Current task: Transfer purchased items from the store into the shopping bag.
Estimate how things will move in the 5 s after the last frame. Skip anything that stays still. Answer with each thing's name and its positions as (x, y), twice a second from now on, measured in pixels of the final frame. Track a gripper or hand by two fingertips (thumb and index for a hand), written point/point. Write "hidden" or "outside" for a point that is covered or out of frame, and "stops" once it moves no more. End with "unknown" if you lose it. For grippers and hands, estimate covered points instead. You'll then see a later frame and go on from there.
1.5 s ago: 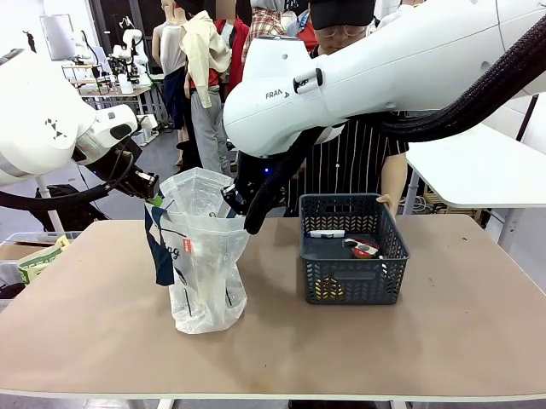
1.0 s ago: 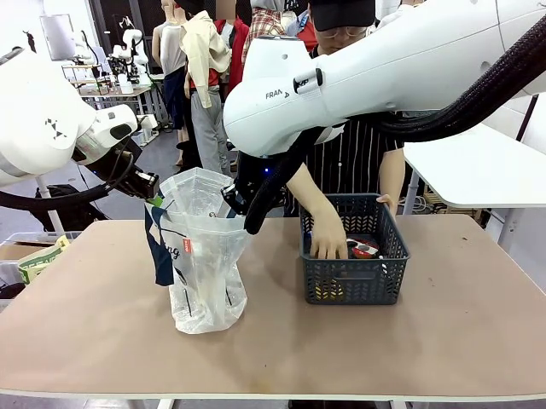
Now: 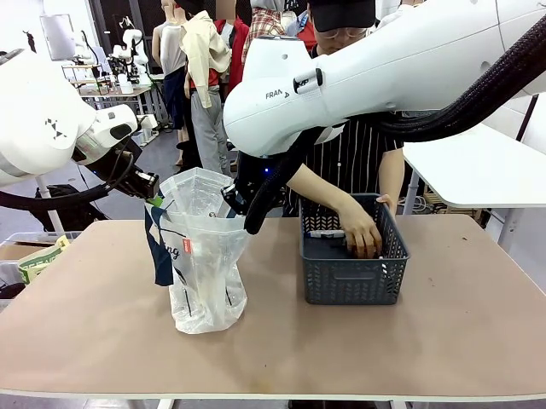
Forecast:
red and white item: (363, 249) (360, 259) (357, 269) hidden hidden hidden hidden hidden hidden hidden hidden
hand on the left: (375, 247)/(372, 257) (373, 257)/(368, 268) (370, 268)/(364, 278) (361, 227)/(352, 239) (245, 175)/(239, 183) (233, 184)/(216, 203) (253, 193)/(235, 217) (293, 202)/(282, 229) (310, 206)/(300, 233) (310, 206)/(301, 232) (311, 201)/(303, 222)

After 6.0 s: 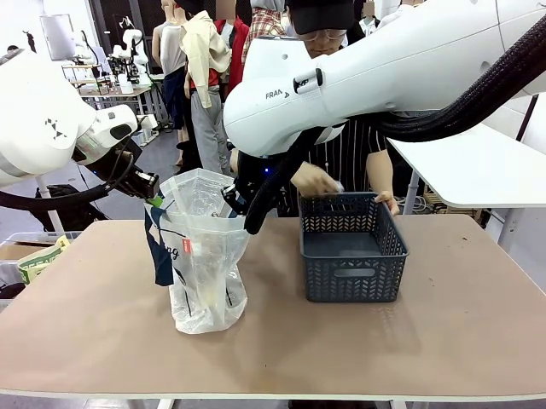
translucent plastic shopping bag: (201, 251) (201, 251) (201, 251) (201, 251) (201, 251) (199, 256) (198, 258) stops
dark gray plastic basket: (352, 248) (352, 248) (352, 248) (352, 248) (388, 193) (434, 158) (463, 148) (488, 147) (493, 148) (494, 154) (494, 154)
white marker with black label: (328, 185) (224, 193) hidden hidden hidden hidden hidden hidden hidden hidden hidden
hand on the left: (337, 186)/(334, 194) (236, 182)/(215, 181) (253, 187)/(244, 193) (306, 202)/(301, 232) (335, 158)/(340, 170) (406, 144)/(413, 155) (438, 136)/(460, 142) (475, 137)/(498, 141) (488, 138)/(507, 142) (487, 146)/(506, 149) (488, 146)/(507, 151)
hand on the right: (375, 199)/(395, 215) (375, 199)/(395, 215) (375, 199)/(395, 216) (376, 198)/(391, 216) (393, 153)/(401, 161) outside outside (446, 123)/(449, 133) (454, 123)/(457, 133) (455, 129)/(457, 140) (455, 129)/(458, 140)
robot's left gripper: (158, 205)/(158, 205) (158, 205)/(158, 205) (158, 205)/(158, 205) (158, 205)/(158, 205) (158, 205)/(158, 205) (184, 207)/(184, 208) (191, 205)/(188, 207) (198, 191)/(186, 203) (202, 190)/(190, 205) stops
robot's right gripper: (251, 228)/(251, 228) (251, 228)/(251, 228) (251, 228)/(251, 228) (251, 228)/(251, 228) (251, 228)/(251, 228) (224, 220)/(224, 220) (215, 220)/(215, 220) (204, 221)/(204, 221) (195, 223)/(195, 223) (177, 230)/(177, 230) (175, 233)/(175, 233)

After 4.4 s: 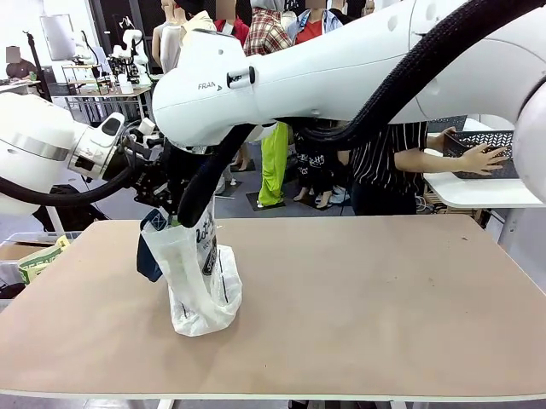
dark gray plastic basket: (494, 154) (494, 154) (494, 154) (494, 154) (494, 154) (494, 154) (494, 154) (494, 154) (494, 154) (492, 153) (482, 146)
hand on the left: (487, 146)/(506, 149) (488, 146)/(507, 151) (489, 146)/(507, 152) (491, 143)/(507, 150) (494, 133)/(506, 140) (496, 124)/(505, 131) (466, 105)/(470, 110) (438, 107)/(442, 112) outside (463, 111)/(468, 117) (474, 134)/(487, 141)
hand on the right: (455, 129)/(457, 140) (455, 129)/(458, 140) (455, 129)/(458, 140) (455, 128)/(458, 138) (456, 125)/(456, 135) (457, 123)/(454, 131) outside outside outside outside (435, 117)/(437, 125)
robot's left gripper: (200, 190)/(188, 205) (202, 192)/(189, 207) (203, 201)/(194, 209) (198, 207)/(198, 207) (198, 207)/(198, 207) (200, 207)/(199, 207) (200, 208)/(200, 209) (201, 208)/(201, 209) (203, 211)/(202, 211) (204, 219)/(203, 220) (204, 209)/(203, 209)
robot's right gripper: (179, 229)/(179, 229) (175, 232)/(175, 232) (175, 233)/(175, 233) (176, 233)/(176, 233) (176, 233)/(176, 233) (184, 225)/(166, 230) (204, 199)/(164, 208) (271, 178)/(225, 184) (419, 182)/(365, 184) (517, 232)/(451, 224) (512, 227)/(447, 221)

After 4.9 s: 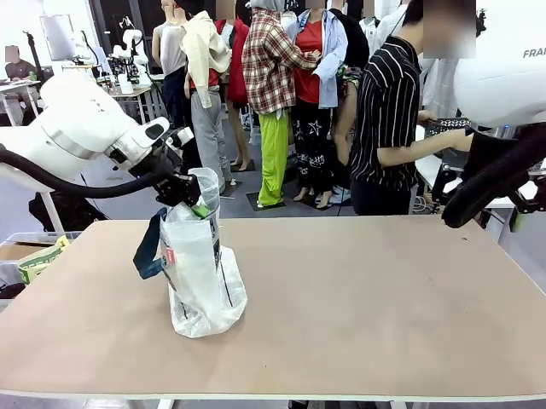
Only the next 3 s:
translucent plastic shopping bag: (196, 259) (171, 240) (135, 224) (73, 224) (62, 237) (51, 250) (44, 257)
hand on the left: (474, 133)/(487, 140) (472, 139)/(485, 146) (470, 143)/(484, 151) stops
hand on the right: (436, 117)/(438, 124) (432, 120)/(433, 129) (428, 123)/(429, 133) stops
robot's left gripper: (205, 214)/(205, 214) (187, 181)/(187, 182) (126, 164)/(126, 165) (53, 170)/(52, 170) (44, 194)/(43, 194) (52, 176)/(32, 179) (79, 121)/(40, 126)

